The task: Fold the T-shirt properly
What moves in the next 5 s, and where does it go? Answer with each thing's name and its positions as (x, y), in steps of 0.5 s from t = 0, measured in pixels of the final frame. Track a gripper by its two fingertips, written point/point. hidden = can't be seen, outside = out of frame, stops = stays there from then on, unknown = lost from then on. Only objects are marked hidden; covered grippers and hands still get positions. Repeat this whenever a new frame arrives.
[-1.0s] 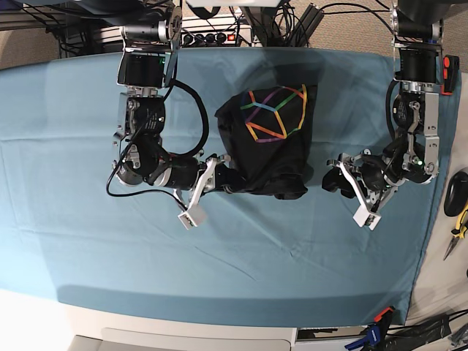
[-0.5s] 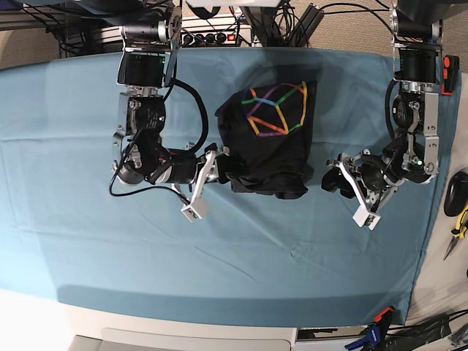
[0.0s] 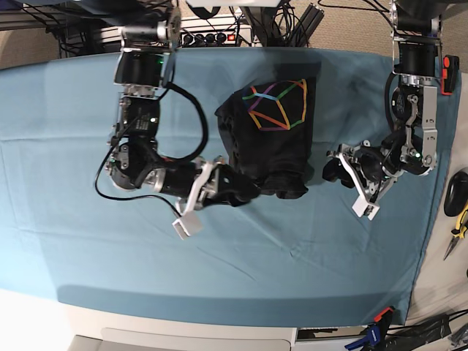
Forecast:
robot's left gripper: (344, 186)/(327, 180) (344, 180)/(327, 175) (344, 180)/(327, 175) (344, 180)/(327, 175) (345, 180)/(328, 174) (386, 158)/(374, 154) (401, 54)/(394, 53) outside outside outside (325, 4)/(318, 3)
robot's right gripper: (257, 183)/(250, 190) (291, 153)/(291, 153) (271, 96)/(271, 96) (246, 95)/(245, 95) (247, 93)/(247, 93) (125, 56)/(124, 56) (90, 27)/(90, 27) outside (104, 18)/(103, 18) (121, 21)/(120, 21) (165, 9)/(164, 9)

